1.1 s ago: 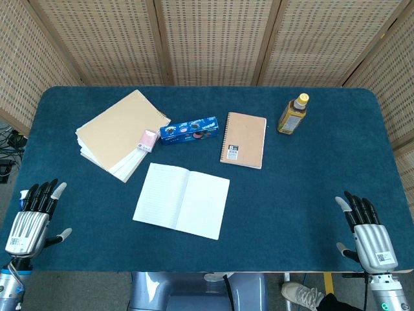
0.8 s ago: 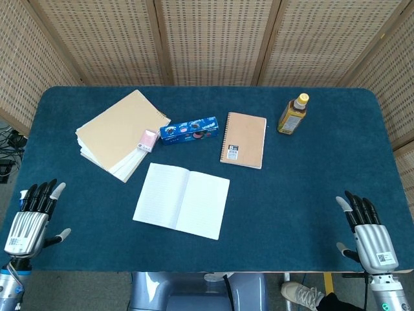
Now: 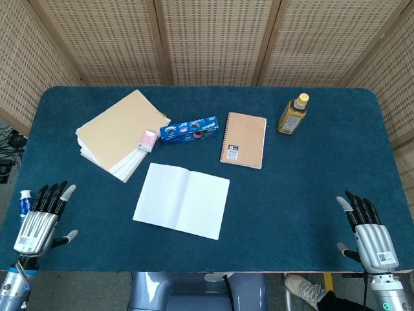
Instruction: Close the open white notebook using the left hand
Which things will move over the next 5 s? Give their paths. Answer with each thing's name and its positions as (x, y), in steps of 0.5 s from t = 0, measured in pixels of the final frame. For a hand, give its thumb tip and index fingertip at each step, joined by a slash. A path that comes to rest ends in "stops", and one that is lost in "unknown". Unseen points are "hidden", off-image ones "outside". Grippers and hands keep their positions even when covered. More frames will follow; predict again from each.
white notebook: (182, 200) (182, 200) (182, 200) (182, 200) (182, 200) (182, 200) (186, 197) (190, 193) (197, 190) (202, 192) (206, 197)
left robot hand: (77, 231)/(74, 185) (107, 232)/(117, 190) (136, 226)/(151, 193) (142, 226)/(157, 191) (144, 224)/(159, 190) (146, 224)/(161, 190) (148, 219)/(162, 189) (151, 215)/(168, 187) (158, 213)/(179, 185) (164, 211)/(187, 183) (165, 210)/(191, 184)
right robot hand: (338, 244)/(338, 197) (340, 243)/(340, 196) (343, 240)/(346, 194) (345, 240)/(349, 192) stops

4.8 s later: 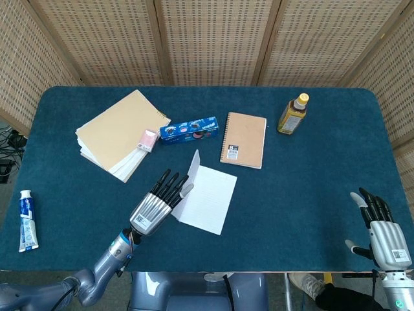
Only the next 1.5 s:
left robot hand: (168, 210)/(193, 185) (160, 210)/(183, 183) (137, 211)/(149, 179) (90, 229)/(94, 184)
right robot hand: (346, 240)/(351, 193) (348, 243)/(353, 195) (353, 244)/(358, 197) (355, 242)/(360, 195)

